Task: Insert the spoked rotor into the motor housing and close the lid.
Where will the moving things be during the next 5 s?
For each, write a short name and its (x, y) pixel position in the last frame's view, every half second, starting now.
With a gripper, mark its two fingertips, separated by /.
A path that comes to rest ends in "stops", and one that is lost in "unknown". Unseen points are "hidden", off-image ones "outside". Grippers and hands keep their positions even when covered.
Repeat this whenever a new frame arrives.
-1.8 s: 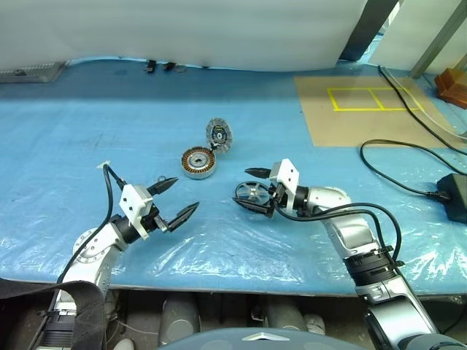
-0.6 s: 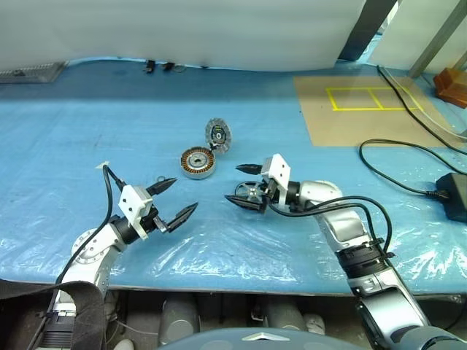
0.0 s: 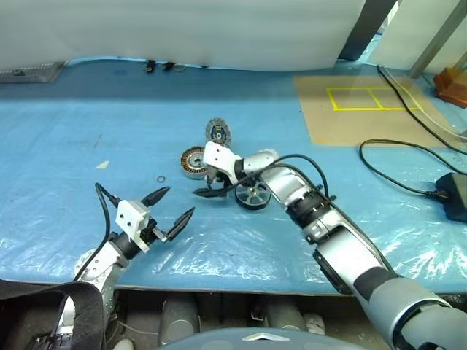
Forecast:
motor housing with copper coils: (198, 163) (198, 163) (198, 163) (196, 166) (205, 183) (203, 193) (195, 200) stops
round motor lid: (219, 135) (219, 135) (219, 135) (212, 138) (217, 148) (214, 156) (204, 162) stops
left gripper: (170, 187)/(195, 207) (166, 192)/(193, 211) (164, 192)/(191, 211) (165, 187)/(193, 207) (165, 186)/(191, 206) (165, 187)/(191, 209) (164, 187)/(189, 209) (154, 183)/(179, 203) (143, 177)/(169, 194) (143, 169)/(167, 183) (146, 171)/(169, 182)
right gripper: (198, 168)/(193, 192) (193, 160)/(188, 183) (197, 163)/(194, 184) (193, 166)/(192, 181) (205, 181)/(210, 195) (204, 190)/(211, 204) (197, 196)/(205, 210) (198, 179)/(204, 205) (210, 167)/(210, 204) (230, 176)/(222, 209) (233, 174)/(223, 205)

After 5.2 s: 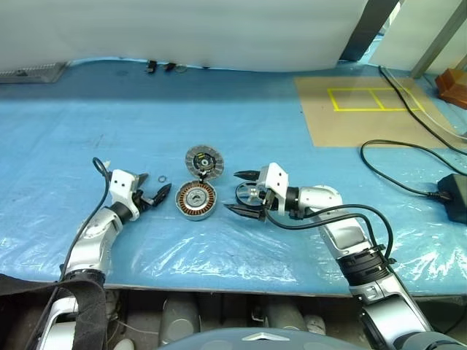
small metal washer: (161, 179) (161, 179) (161, 179) (163, 178) (164, 177) (171, 176) (183, 173) (186, 173) (187, 173) (186, 181) (184, 187)
left gripper: (148, 174)/(171, 184) (153, 174)/(166, 179) (155, 176)/(163, 178) (158, 176)/(166, 179) (159, 175)/(166, 178) (164, 174)/(173, 179) (173, 173)/(184, 180) (180, 169)/(190, 176) (183, 170)/(190, 175) (183, 178)/(188, 182) (181, 184)/(187, 189)

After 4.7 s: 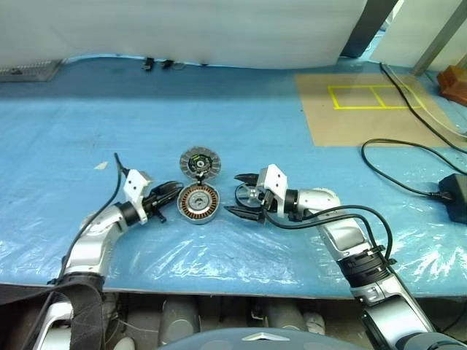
small metal washer: (180, 185) (187, 188) (194, 191) (199, 194) stops
left gripper: (177, 182)/(182, 187) (185, 185)/(190, 191) (193, 188)/(197, 194) (199, 190)/(203, 198) (199, 190)/(203, 198) (197, 189)/(202, 198) (190, 182)/(201, 197) (195, 184)/(197, 187) (203, 184)/(204, 188) stops

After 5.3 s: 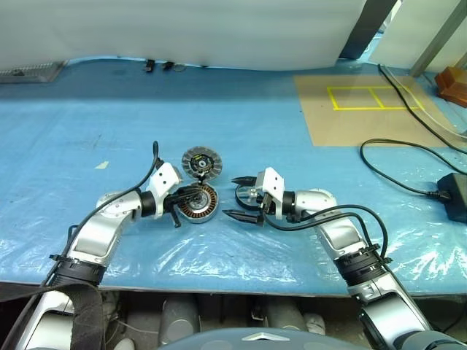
left gripper: (200, 188)/(201, 192) (198, 192)/(200, 195) (200, 197)/(201, 200) (200, 195)/(202, 198) (201, 190)/(203, 193) (205, 195)/(207, 198) (199, 198)/(201, 201) (198, 193)/(200, 196) (194, 194)/(196, 197) (192, 198)/(194, 201) (192, 199)/(194, 202)
right gripper: (231, 180)/(222, 211) (231, 180)/(222, 211) (230, 181)/(221, 212) (230, 182)/(221, 212) (231, 182)/(222, 212) (231, 182)/(223, 213) (231, 182)/(222, 212) (230, 181)/(222, 211) (234, 177)/(228, 207) (251, 177)/(250, 205) (254, 177)/(254, 195)

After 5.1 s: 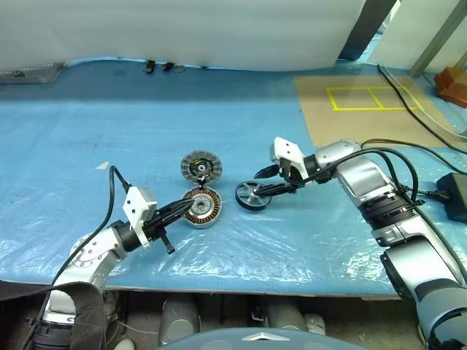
spoked rotor: (252, 195) (253, 195) (252, 195) (235, 191) (216, 190) (204, 195) (205, 199) (199, 208) stops
left gripper: (193, 199)/(194, 202) (193, 199)/(194, 202) (190, 198)/(192, 201) (182, 198)/(184, 201) (175, 201)/(177, 204) (173, 205)/(175, 208) (175, 205)/(176, 208) (177, 201)/(179, 204) stops
right gripper: (254, 177)/(254, 193) (252, 183)/(252, 201) (250, 184)/(251, 198) (235, 181)/(235, 194) (218, 181)/(218, 194) (207, 186)/(206, 198) (207, 188)/(207, 203) (198, 187)/(196, 209) (189, 190)/(189, 193) (195, 179)/(195, 183) (201, 169)/(201, 173)

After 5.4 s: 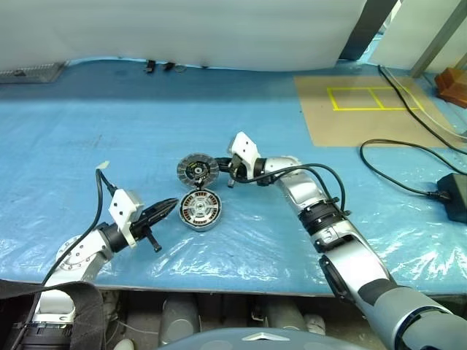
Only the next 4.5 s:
round motor lid: (198, 170) (193, 180) (193, 201) (193, 206) (194, 206) (194, 206) (195, 206) (198, 205) stops
left gripper: (177, 198)/(179, 201) (173, 204)/(175, 207) (161, 209)/(162, 212) (161, 208)/(162, 211) (162, 207)/(163, 210) (164, 208)/(165, 211) (165, 207)/(166, 209) (166, 206)/(167, 209) stops
right gripper: (206, 160)/(206, 165) (194, 167)/(194, 171) (189, 192)/(189, 198) (187, 194)/(184, 211) (187, 189)/(183, 217) (183, 183)/(177, 213) (186, 184)/(180, 213) (188, 186)/(185, 213) (190, 188)/(189, 213) (192, 188)/(190, 214)

